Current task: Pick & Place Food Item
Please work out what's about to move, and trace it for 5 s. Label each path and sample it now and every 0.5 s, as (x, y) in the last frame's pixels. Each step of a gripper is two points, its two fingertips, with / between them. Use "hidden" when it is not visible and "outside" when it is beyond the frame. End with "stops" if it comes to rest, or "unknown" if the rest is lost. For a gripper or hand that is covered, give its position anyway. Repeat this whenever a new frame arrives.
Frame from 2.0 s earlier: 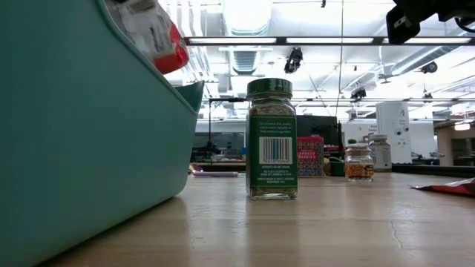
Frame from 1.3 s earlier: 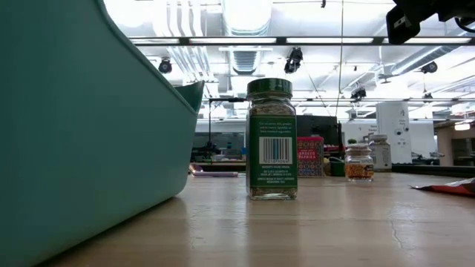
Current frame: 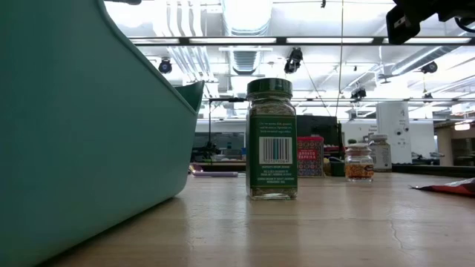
robot's left gripper: (101, 91)/(73, 66) (129, 30)/outside (190, 1)/outside (256, 48)/(274, 21) (282, 96)/(301, 72) (291, 114)/(309, 94) (309, 125)/(327, 107) (306, 139)/(325, 121) (297, 146)/(314, 128) (295, 143)/(308, 123) (285, 132)/(302, 114)

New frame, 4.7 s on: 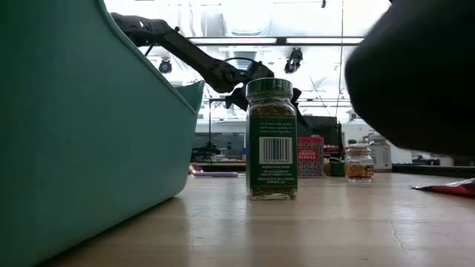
robot's left gripper: (294, 140)/(308, 120) (272, 127)/(291, 112) (272, 135)/(290, 122) (276, 100)/(296, 88) (261, 63)/(270, 48) (245, 57)/(252, 43) (246, 57)/(253, 43) (246, 57)/(253, 43) (246, 58)/(253, 44) (246, 58)/(253, 44) (240, 75)/(247, 63)
robot's right gripper: outside outside outside outside outside outside outside outside outside outside/(360, 0) (339, 45)/(344, 52)

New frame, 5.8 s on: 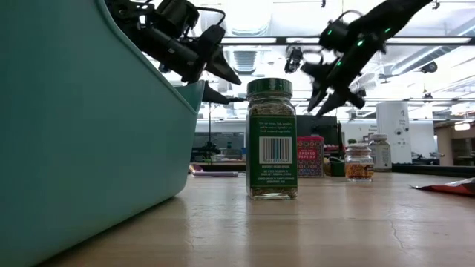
yellow snack bag: hidden hidden hidden hidden (260, 163) (255, 163) (255, 163) (238, 162) (233, 163) stops
purple marker: (215, 174) (215, 174) (215, 174) (215, 174) (215, 174) (219, 174) (219, 174) (203, 175) (198, 175) stops
black spoon: hidden hidden hidden hidden (251, 171) (254, 171) (254, 171) (236, 171) (230, 172) (226, 172) (226, 172)
wooden spoon: hidden hidden hidden hidden hidden hidden hidden (251, 174) (242, 174) (237, 174) (237, 174)
robot's left gripper: (230, 95)/(241, 76) (229, 96)/(239, 79) (225, 101)/(235, 85) (225, 101)/(235, 85) (226, 100)/(236, 84) (226, 100)/(236, 83) (226, 100)/(236, 84) (226, 100)/(236, 83) (227, 97)/(237, 81) (226, 99)/(237, 83) (228, 90)/(237, 73)
robot's right gripper: (307, 114)/(314, 118) (306, 144)/(314, 146) (306, 165)/(314, 167) (282, 163)/(289, 166) (247, 151)/(254, 157) (236, 134)/(241, 141) (267, 145)/(273, 149) (248, 154)/(254, 160) (230, 145)/(234, 152) (236, 113)/(240, 120) (253, 25)/(252, 35)

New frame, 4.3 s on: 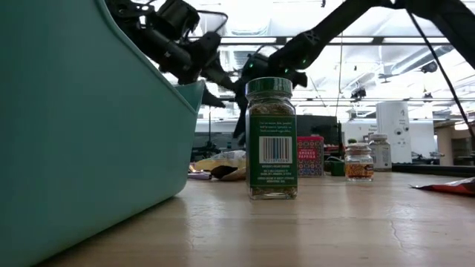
robot's left gripper: (225, 101)/(236, 84) (227, 93)/(237, 76) (227, 91)/(236, 73) (227, 90)/(237, 73) (227, 90)/(236, 73) (227, 90)/(236, 73) (226, 92)/(236, 73) (214, 101)/(228, 81) (217, 134)/(235, 118) (225, 143)/(250, 125) (221, 161)/(246, 144)
robot's right gripper: (233, 133)/(238, 141) (244, 62)/(245, 70) (287, 16)/(286, 25) (339, 30)/(337, 39) (355, 52)/(352, 62) (355, 66)/(353, 75) stops

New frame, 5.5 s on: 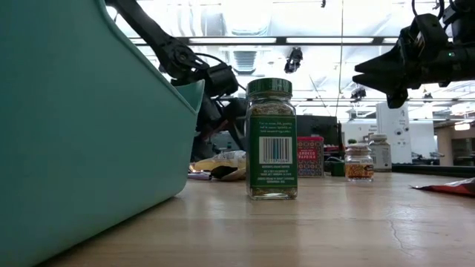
yellow snack bag: (230, 163) (230, 163) (231, 162) (232, 160) (236, 142) (235, 88) (203, 52) (165, 24) (133, 4) (129, 14) hidden
robot's left gripper: (222, 164)/(248, 146) (230, 160)/(245, 148) (237, 154)/(240, 152) (242, 148)/(242, 148) (246, 114)/(246, 114) (241, 56)/(241, 56) outside outside outside outside outside

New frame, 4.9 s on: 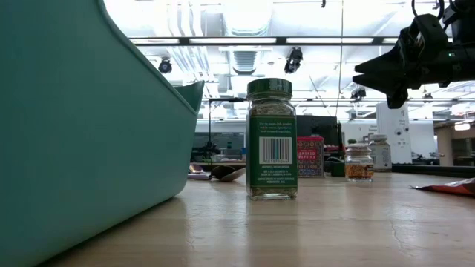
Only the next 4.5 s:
robot's left gripper: outside (43, 1)/outside (49, 11)/outside (136, 4)/outside (163, 41)/(171, 27) (149, 77)/(162, 74) (131, 94)/(148, 94) (120, 114)/(142, 119) (101, 135)/(122, 142) (121, 136)/(140, 140)

